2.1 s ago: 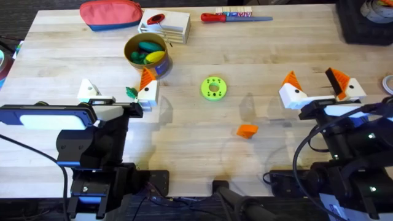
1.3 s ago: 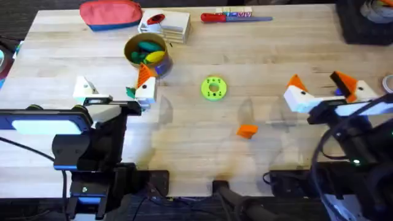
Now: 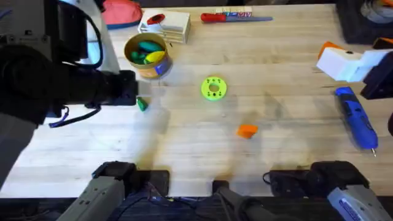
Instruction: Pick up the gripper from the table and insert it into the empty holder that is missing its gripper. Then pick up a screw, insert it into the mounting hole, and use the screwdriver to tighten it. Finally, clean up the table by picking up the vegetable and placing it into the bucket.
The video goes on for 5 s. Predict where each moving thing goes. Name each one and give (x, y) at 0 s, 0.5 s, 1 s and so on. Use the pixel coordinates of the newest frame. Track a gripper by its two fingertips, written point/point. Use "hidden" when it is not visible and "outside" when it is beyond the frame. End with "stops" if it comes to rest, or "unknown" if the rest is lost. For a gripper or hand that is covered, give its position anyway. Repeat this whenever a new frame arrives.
robot's left gripper: (140, 90)/(146, 90) (193, 46)/(224, 64) (211, 31)/(240, 57) (208, 83)/(230, 113) (202, 96)/(223, 125) (204, 98)/(224, 128) stops
robot's right gripper: (328, 46)/(376, 43) (328, 46)/(376, 43) (328, 46)/(375, 43) (328, 46)/(375, 43) (328, 46)/(376, 43) (328, 46)/(375, 43) (324, 49)/(369, 47) (272, 108)/(298, 95) (259, 143)/(276, 116) (248, 144)/(260, 118) (248, 141)/(257, 121)

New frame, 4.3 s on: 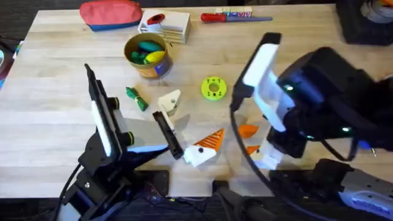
orange gripper finger: (247, 131) (247, 131) (247, 130) (246, 130) (246, 116) (232, 97) (213, 90) (199, 103) (193, 106) (187, 108) (186, 108)
robot's right gripper: (252, 148)/(266, 119) (248, 141)/(257, 120) (249, 140)/(257, 122) (249, 137)/(254, 125) (251, 123)/(251, 123) (260, 66)/(260, 66) (227, 89)/(227, 89) (217, 100)/(217, 100) (209, 100)/(209, 100) (201, 102)/(201, 102) (199, 100)/(199, 100)

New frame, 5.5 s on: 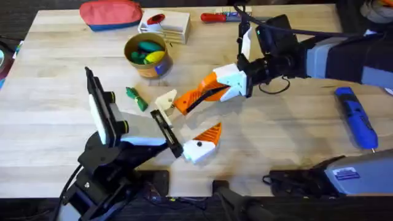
orange gripper finger: (189, 101) (186, 96) (175, 95) (169, 96) (177, 99) (180, 100) stops
robot's left gripper: (202, 97)/(223, 123) (201, 96)/(222, 122) (194, 92)/(217, 113) (187, 88)/(212, 106) (197, 94)/(220, 118) (200, 96)/(221, 121) stops
robot's right gripper: (202, 93)/(202, 93) (197, 85)/(197, 85) (180, 93)/(180, 93) (173, 90)/(173, 90) (166, 93)/(179, 102) (188, 73)/(200, 80) (219, 91)/(236, 77) (211, 100)/(220, 89) (212, 97)/(217, 91) (215, 94)/(215, 94) (222, 72)/(222, 72)

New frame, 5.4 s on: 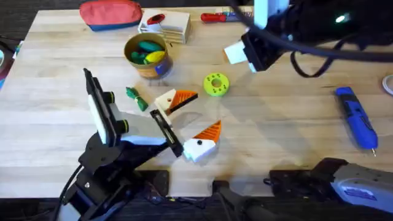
robot's left gripper: (200, 96)/(222, 121) (204, 99)/(224, 127) stops
robot's right gripper: (230, 52)/(230, 52) (193, 80)/(193, 80) (178, 97)/(178, 97) (176, 93)/(176, 93) (176, 93)/(176, 93) (174, 95)/(174, 95) stops

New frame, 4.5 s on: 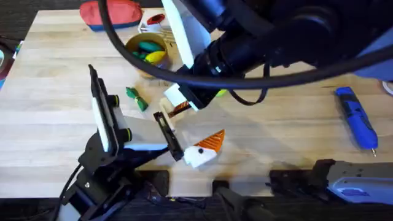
orange gripper finger: (185, 104) (185, 103) (184, 103) (185, 103) (185, 103) (188, 107) (191, 112) (195, 117) stops
small black screw: hidden hidden hidden hidden (174, 102) (177, 106) (179, 111) (182, 116) stops
robot's left gripper: (206, 100)/(225, 130) (206, 100)/(225, 130) (205, 100)/(225, 129) (206, 100)/(225, 130) (206, 100)/(225, 130) (213, 112)/(216, 117) stops
robot's right gripper: (175, 96)/(175, 96) (173, 97)/(173, 97) (174, 100)/(174, 100) (159, 109)/(186, 83) (222, 111)/(249, 81) (268, 138)/(289, 100) (281, 138)/(312, 120) (320, 88)/(368, 95) (348, 95)/outside (333, 109)/(366, 106) (331, 106)/(362, 102)

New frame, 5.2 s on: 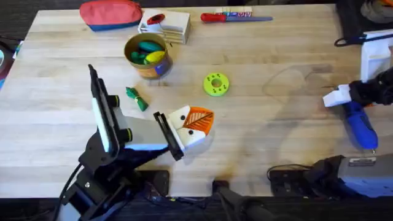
blue electric screwdriver: (357, 120) (357, 120) (353, 120) (358, 82) (364, 44) (307, 28) (235, 39) (200, 51) (190, 54) (181, 57) (178, 60)
robot's right gripper: (332, 109)/(363, 107) (340, 108)/(358, 107) (352, 109)/(352, 109) (377, 81)/(377, 81) (390, 21)/(390, 21) outside (235, 4)/(235, 4) (177, 45)/(177, 45) (168, 46)/(168, 46) (168, 46)/(168, 46) (167, 54)/(167, 54)

